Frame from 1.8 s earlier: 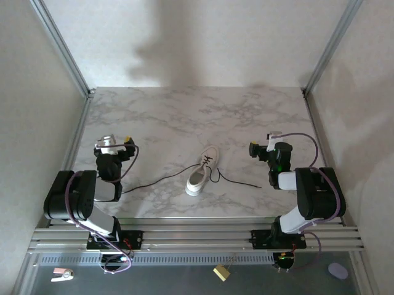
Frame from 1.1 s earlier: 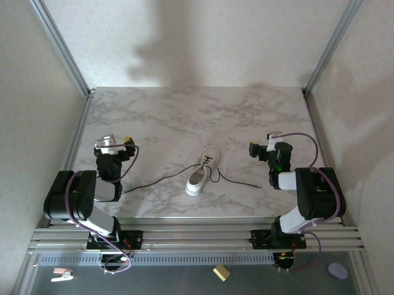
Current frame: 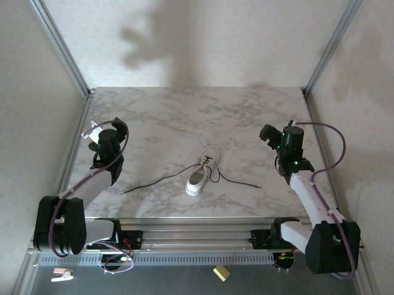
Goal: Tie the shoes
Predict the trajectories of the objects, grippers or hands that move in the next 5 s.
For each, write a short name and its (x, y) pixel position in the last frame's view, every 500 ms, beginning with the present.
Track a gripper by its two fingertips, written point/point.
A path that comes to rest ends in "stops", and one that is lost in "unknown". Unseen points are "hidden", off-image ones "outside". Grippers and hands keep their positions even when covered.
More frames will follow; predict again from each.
robot's left gripper: (97, 136)/(113, 121) (142, 138)/(160, 128) (144, 135)/(163, 127) (149, 135)/(168, 129) (152, 134)/(171, 129) (153, 133)/(172, 128) (142, 136)/(162, 128) (127, 160)/(146, 146) (132, 181)/(147, 164) (131, 194)/(144, 177) (130, 195)/(140, 181)
robot's right gripper: (268, 128)/(286, 140) (248, 163)/(264, 171) (252, 176)/(262, 185) (248, 178)/(255, 186) (250, 180)/(257, 188) (251, 182)/(254, 185) (258, 176)/(258, 176) (254, 139)/(254, 139) (247, 140)/(247, 140) (249, 144)/(249, 144) (250, 146)/(250, 146)

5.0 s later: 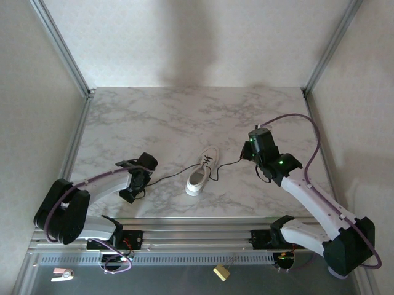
black shoelace: (196, 169) (196, 170) (195, 162) (194, 154) (191, 147) (184, 147) (184, 149) (188, 150) (194, 148) (200, 149) (201, 149)
robot's left gripper: (130, 195)/(140, 181) (131, 192)/(133, 189) (139, 158)/(139, 158) (145, 127)/(145, 126) (142, 115)/(142, 115) (140, 121)/(140, 121) (142, 123)/(142, 123) (152, 115)/(152, 115) (190, 107)/(190, 107) (207, 110)/(207, 110) (209, 112)/(209, 112)
robot's right gripper: (250, 146)/(250, 146) (251, 146)/(251, 146) (254, 137)/(254, 137) (232, 123)/(232, 123) (199, 114)/(199, 114) (170, 123)/(170, 123) (164, 131)/(170, 131) (194, 125)/(204, 124) (229, 132)/(243, 133) (219, 118)/(226, 119) (210, 110)/(214, 110)

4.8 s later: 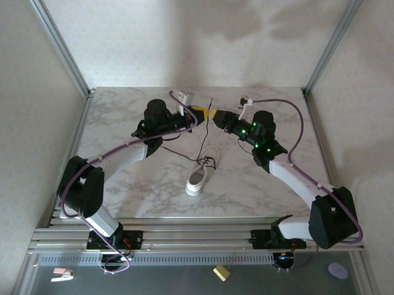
robot's left gripper: (208, 112)/(208, 112) (210, 113)/(210, 113) (211, 114)/(211, 114) (196, 120)/(202, 124) (201, 120)/(206, 124) (209, 123)/(210, 124) (210, 123)/(210, 124) (207, 119)/(208, 119) (207, 120)/(207, 120) (207, 120)/(207, 120) (203, 120)/(207, 121)
robot's right gripper: (212, 112)/(217, 113) (210, 108)/(213, 108) (210, 107)/(210, 107) (212, 123)/(212, 123) (207, 130)/(207, 130) (206, 132)/(206, 132) (206, 135)/(209, 131) (205, 135)/(209, 131) (204, 130)/(206, 127) stops

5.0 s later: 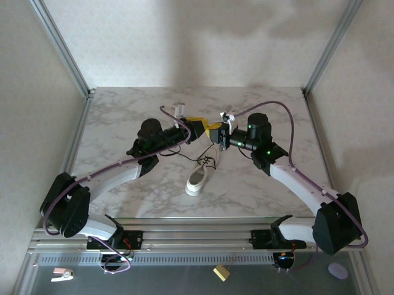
black shoelace: (201, 154) (202, 155) (204, 157) (204, 159) (203, 161) stops
robot's left gripper: (203, 119)/(207, 121) (182, 119)/(199, 120) (185, 128)/(202, 130) (191, 134)/(202, 136) (194, 133)/(205, 135) stops
robot's right gripper: (206, 129)/(206, 129) (223, 131)/(223, 131) (233, 144)/(233, 144) (229, 168)/(229, 168) (225, 187)/(225, 187) (212, 187)/(212, 187) (211, 177)/(211, 177) (213, 170)/(213, 170) (210, 166)/(210, 166) (217, 176)/(217, 176) (213, 178)/(213, 178)

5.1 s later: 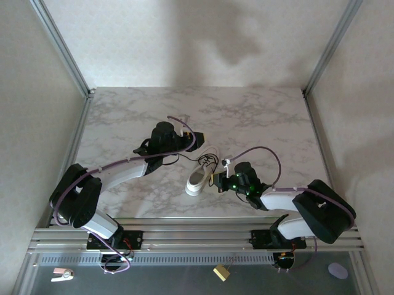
robot's left gripper: (196, 134)/(204, 135) (196, 136)/(204, 137) (197, 136)/(203, 137) (198, 137)/(204, 138) (208, 145)/(213, 146) (213, 151)/(217, 151) (215, 152)/(216, 152) (212, 139)/(212, 139) (212, 138)/(212, 138) (181, 134)/(193, 132) (169, 147)/(179, 144)
robot's right gripper: (212, 176)/(212, 176) (212, 172)/(212, 172) (213, 167)/(213, 167) (216, 160)/(216, 160) (212, 162)/(212, 162) (212, 160)/(212, 160) (213, 160)/(213, 160) (216, 164)/(224, 160) (209, 151)/(215, 148) (218, 147)/(218, 147) (218, 151)/(218, 151)

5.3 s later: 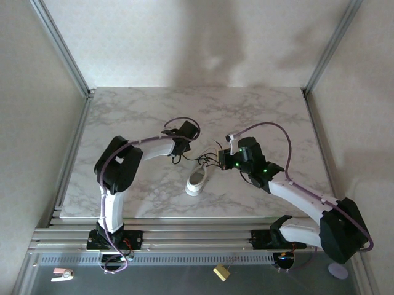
black shoelace: (204, 157) (204, 157) (201, 156) (195, 153) (196, 154) (197, 155) (198, 157) (198, 158) (199, 158) (204, 160) (202, 154)
robot's left gripper: (171, 148)/(181, 145) (174, 147)/(179, 145) (165, 142)/(165, 142) (138, 131)/(139, 131) (124, 132)/(125, 132) (116, 126)/(116, 126) (107, 129)/(107, 129) (102, 133)/(103, 133) (101, 135)/(102, 135) (106, 137)/(117, 130) (153, 124)/(173, 123)
robot's right gripper: (219, 152)/(219, 152) (220, 151)/(220, 151) (220, 152)/(220, 152) (226, 147)/(226, 147) (243, 150)/(243, 150) (262, 153)/(262, 153) (277, 161)/(277, 161) (284, 163)/(284, 163) (285, 165)/(285, 165) (262, 150)/(262, 150) (253, 127)/(253, 127)

